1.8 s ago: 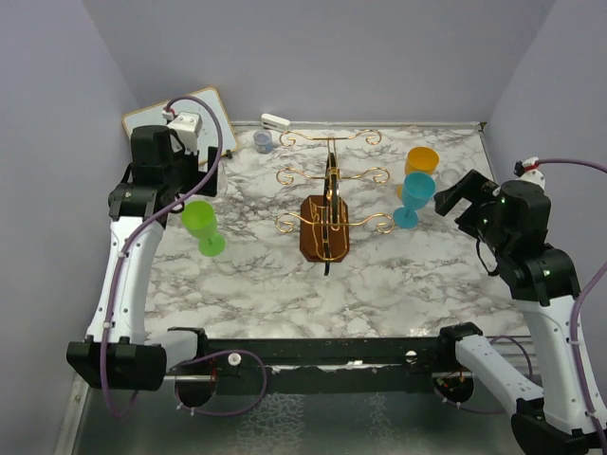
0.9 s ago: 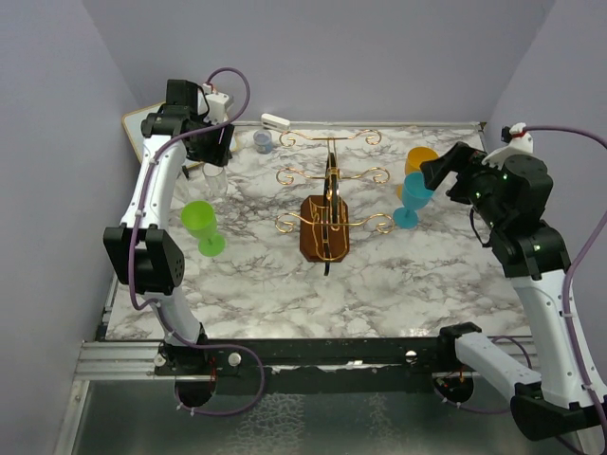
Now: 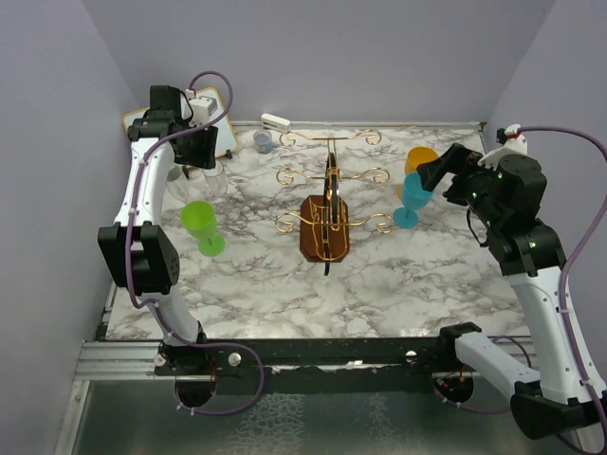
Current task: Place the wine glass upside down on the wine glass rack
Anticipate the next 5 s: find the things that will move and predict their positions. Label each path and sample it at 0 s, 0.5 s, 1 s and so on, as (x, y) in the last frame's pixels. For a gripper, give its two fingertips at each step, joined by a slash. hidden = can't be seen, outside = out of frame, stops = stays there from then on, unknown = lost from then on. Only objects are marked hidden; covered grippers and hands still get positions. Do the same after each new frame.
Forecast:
clear champagne flute: (219, 188) (219, 185) (236, 131) (268, 128) (300, 125) (333, 121) (356, 131) (368, 136) (378, 141) (381, 140) (383, 127)
robot's left gripper: (200, 161)/(215, 165) (211, 172)/(213, 172) (221, 106)/(222, 107) (246, 82)/(248, 84) (285, 122)/(287, 122) (323, 165)/(324, 165) (348, 172)/(349, 172) (353, 174)/(355, 174) (367, 181)/(368, 181) (371, 183)/(372, 183) (362, 173)/(379, 176)
robot's right gripper: (421, 166)/(455, 177) (421, 165)/(455, 176) (429, 142)/(463, 153) (406, 112)/(430, 112) (393, 117)/(399, 107) (392, 114)/(392, 107) (389, 118)/(387, 113) (390, 116)/(387, 111) (388, 115)/(384, 110) (387, 114)/(385, 113) (386, 99)/(385, 98)

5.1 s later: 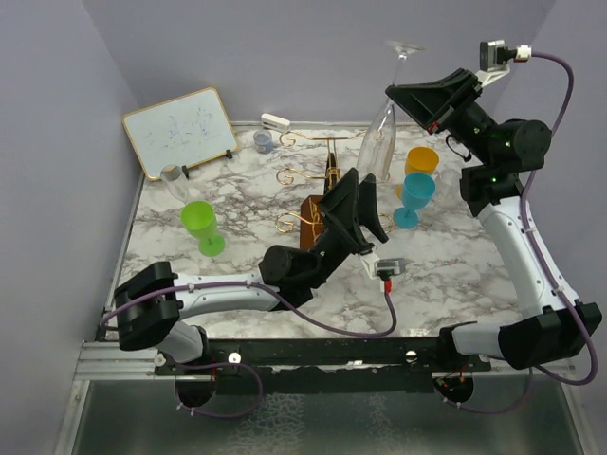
clear champagne flute: (386, 118) (420, 89) (424, 129) (412, 143) (405, 150) (395, 169) (388, 176) (380, 178) (371, 176) (361, 172) (362, 168)
robot's left gripper: (359, 171)/(375, 175) (316, 125)/(335, 149) (205, 82)/(253, 109) (197, 119)/(240, 141) (191, 121)/(233, 136) (181, 124)/(223, 136) (182, 129)/(223, 141) (190, 132)/(230, 147) (197, 133)/(234, 150) (198, 136)/(236, 152) (199, 139)/(236, 156)
robot's right gripper: (389, 88)/(389, 87) (427, 39)/(428, 39) (428, 108)/(431, 108) (410, 123)/(413, 122) (407, 126)/(410, 126) (393, 152)/(396, 152) (389, 160)/(391, 159) (379, 159)/(382, 158) (370, 161)/(372, 160) (358, 156)/(360, 154) (360, 152)/(363, 150)

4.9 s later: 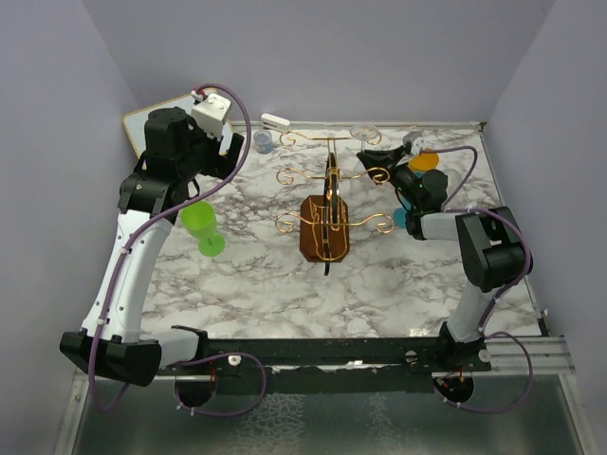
robot's left gripper: (199, 139)/(236, 156) (199, 139)/(236, 156) (200, 142)/(236, 158) (190, 146)/(227, 161) (157, 158)/(196, 165) (148, 162)/(185, 167) (144, 167)/(180, 170) (147, 170)/(182, 173) (150, 172)/(184, 175) (152, 169)/(185, 172) (156, 164)/(188, 165)
robot's right gripper: (359, 153)/(362, 151) (366, 147)/(369, 146) (370, 153)/(373, 151) (366, 157)/(369, 155) (363, 159)/(368, 156) (363, 160)/(375, 153) (363, 163)/(382, 152) (370, 161)/(390, 149) (374, 167)/(395, 154) (400, 166)/(426, 156) (413, 183)/(451, 176)

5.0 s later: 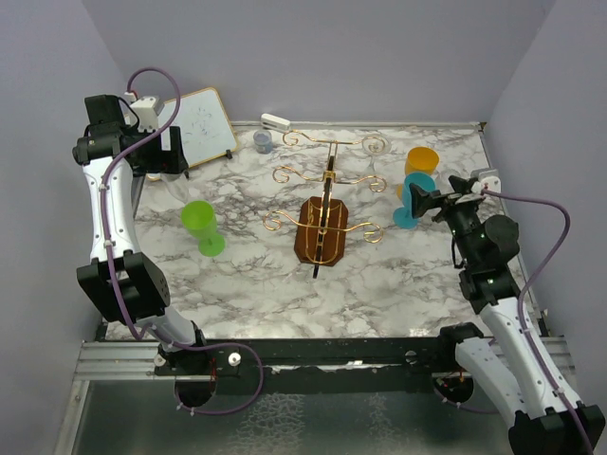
clear wide wine glass: (443, 191) (443, 191) (443, 191) (443, 191) (445, 191) (467, 169) (453, 89) (421, 27) (342, 41) (313, 59) (285, 65)
robot's left gripper: (156, 164)/(188, 165) (169, 165)/(201, 168) (181, 158)/(213, 164) (191, 155)/(222, 163) (191, 152)/(222, 160) (206, 152)/(236, 163) (216, 90)/(247, 96) (280, 66)/(295, 64) (288, 51)/(295, 51) (285, 38)/(286, 40) (283, 38)/(283, 38)
robot's right gripper: (413, 182)/(451, 175) (429, 158)/(462, 164) (462, 175)/(475, 183) (457, 182)/(469, 189) (459, 185)/(462, 186) (494, 167)/(497, 168) (534, 91)/(537, 92) (437, 35)/(440, 33) (376, 55)/(379, 54) (339, 84)/(343, 83) (319, 86)/(323, 85)

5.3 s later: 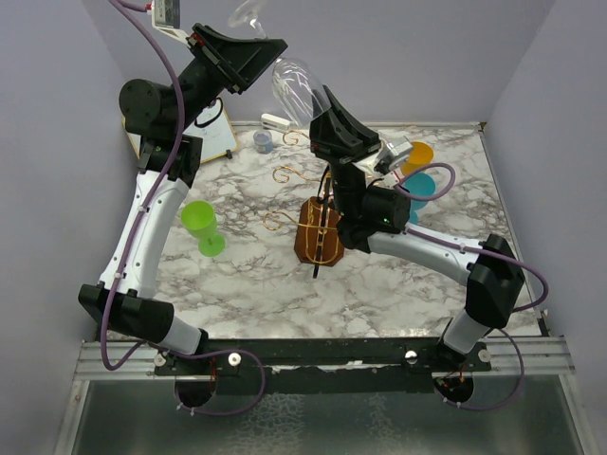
clear wide wine glass: (284, 65) (281, 65) (275, 55) (271, 54) (269, 54) (267, 56) (264, 59) (262, 60) (265, 60) (267, 59) (270, 61)
robot's left gripper: (283, 39)/(283, 39) (279, 39)/(279, 39) (274, 24)/(274, 24) (275, 25)/(275, 25) (275, 27)/(275, 27) (273, 31)/(278, 32) (269, 31)/(276, 32) (267, 32)/(269, 32) (269, 40)/(270, 40) stops
robot's right gripper: (319, 86)/(322, 85) (316, 88)/(320, 86) (304, 85)/(309, 82) (296, 92)/(304, 89) (294, 95)/(298, 94) (282, 99)/(286, 99) (289, 95)/(293, 95) stops

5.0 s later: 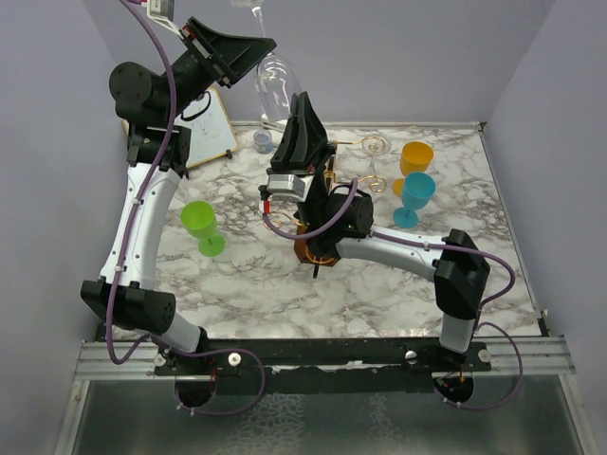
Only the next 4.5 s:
clear wide wine glass: (270, 61) (266, 64) (257, 55) (226, 43) (230, 95) (248, 141) (262, 153) (275, 163) (287, 167) (297, 170)
robot's left gripper: (272, 40)/(273, 39) (272, 39)/(272, 38) (254, 23)/(254, 23) outside (238, 84)/(240, 86) (252, 125)/(254, 127) (261, 136)/(262, 138) (282, 149)/(283, 151) (293, 158)/(294, 161) (302, 154)/(303, 156)
robot's right gripper: (293, 95)/(297, 94) (291, 98)/(295, 97) (281, 102)/(310, 96) (294, 112)/(352, 93) (344, 106)/(403, 76) (358, 167)/(403, 148) (369, 171)/(413, 157) (365, 171)/(409, 157) (371, 171)/(416, 160) (372, 171)/(417, 160)

